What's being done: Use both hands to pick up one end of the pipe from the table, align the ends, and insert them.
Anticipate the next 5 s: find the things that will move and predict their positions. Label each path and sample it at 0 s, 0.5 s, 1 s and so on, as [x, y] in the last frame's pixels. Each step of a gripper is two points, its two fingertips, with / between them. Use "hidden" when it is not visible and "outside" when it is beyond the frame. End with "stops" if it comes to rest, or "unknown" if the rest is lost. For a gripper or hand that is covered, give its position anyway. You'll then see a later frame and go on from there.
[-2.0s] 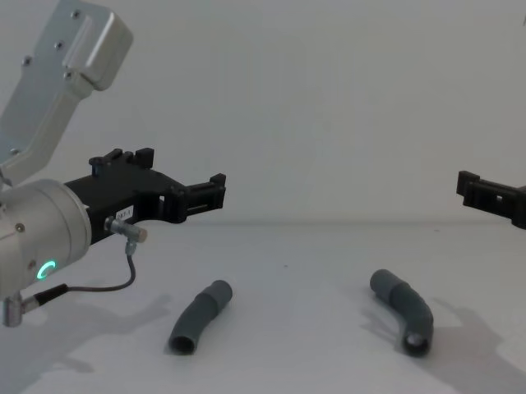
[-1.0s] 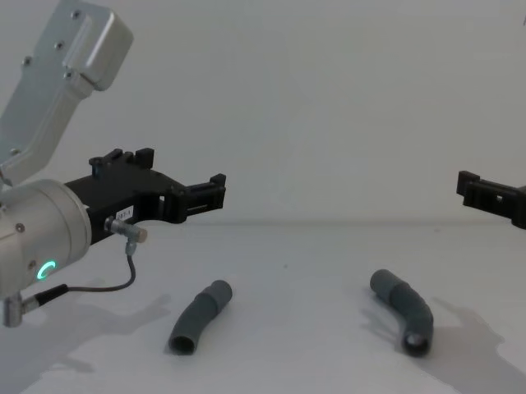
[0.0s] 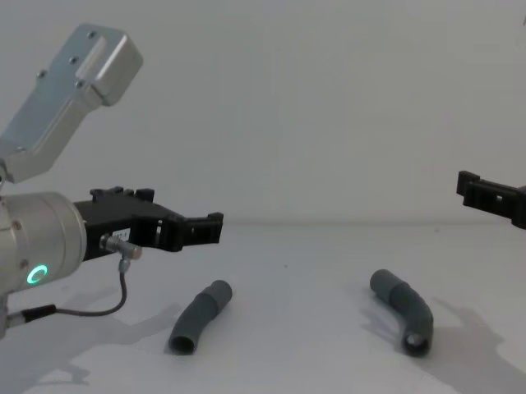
robot's left gripper: [147, 195]/[213, 220] [140, 229]/[204, 252] [150, 240]/[212, 261] [155, 252]/[216, 274] [160, 257]/[220, 278] [166, 266]/[225, 287] [173, 271]/[232, 291] [176, 275]/[237, 292] [182, 280]/[233, 292] [195, 284]/[219, 290] [197, 284]/[216, 289]

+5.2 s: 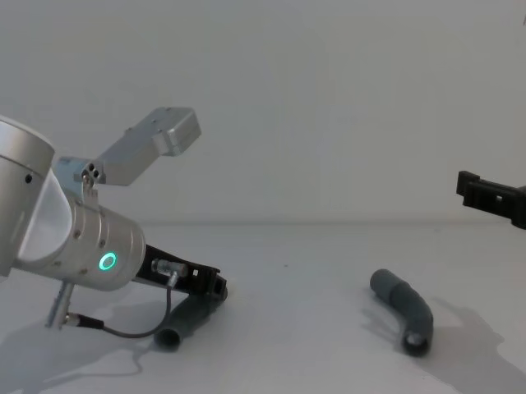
robot's right gripper: [466, 188]/outside [458, 211]/outside [443, 240]/[514, 218] [412, 254]/[481, 232] [386, 272]/[452, 249] [367, 291]/[429, 266] [367, 303]/[427, 279] [363, 310]/[423, 287] [368, 311]/[427, 287] [372, 319]/[431, 296] [376, 321]/[433, 301]

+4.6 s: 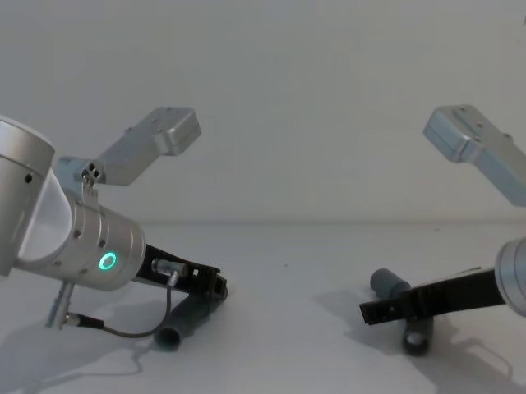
gray hose with white connector: [196, 310] [196, 310] [196, 310] [196, 310] [200, 299] [215, 264] [221, 249] [220, 252] [224, 260] [228, 269] [230, 280]
gray hose with gray socket: [406, 308] [406, 308] [399, 309] [403, 311] [405, 301] [406, 265] [421, 244] [445, 257] [454, 275] [456, 290] [447, 290]
robot's left gripper: [197, 284]/[217, 289] [197, 284]/[217, 289] [197, 284]/[217, 289] [197, 284]/[217, 289] [198, 282]/[218, 287] [216, 235]/[236, 240] [228, 216]/[248, 223] [228, 222]/[247, 231] [239, 225]/[255, 235] [249, 237]/[262, 250] [252, 250]/[264, 264]
robot's right gripper: [373, 320]/[431, 297] [377, 320]/[431, 302] [391, 316]/[419, 307] [398, 314]/[414, 309] [397, 309]/[413, 304] [397, 266]/[412, 260] [408, 241]/[421, 232] [432, 258]/[440, 245] [444, 284]/[447, 267] [441, 293]/[442, 276] [434, 293]/[434, 276]

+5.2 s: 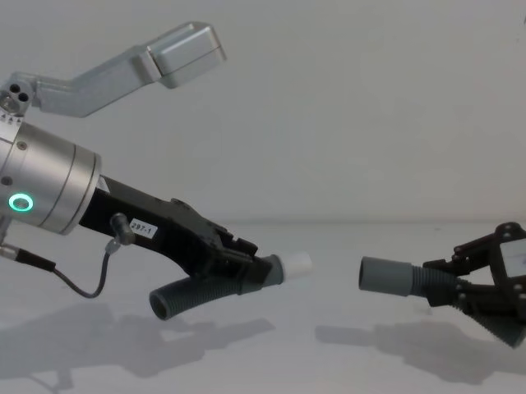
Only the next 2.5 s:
gray hose with white connector: [230, 285] [233, 288] [239, 292] [246, 296] [253, 296] [258, 298]
gray hose with gray socket: [444, 291] [440, 296] [432, 300] [428, 300] [426, 302] [422, 295]
robot's left gripper: [253, 252]/[264, 267] [257, 255]/[267, 270] [264, 259]/[274, 274] [271, 263]/[281, 279] [279, 264]/[288, 279] [283, 267]/[293, 282]
robot's right gripper: [430, 295]/[430, 277] [424, 300]/[423, 283] [417, 304]/[416, 286] [412, 305]/[412, 288] [409, 307]/[409, 289] [406, 300]/[406, 283]

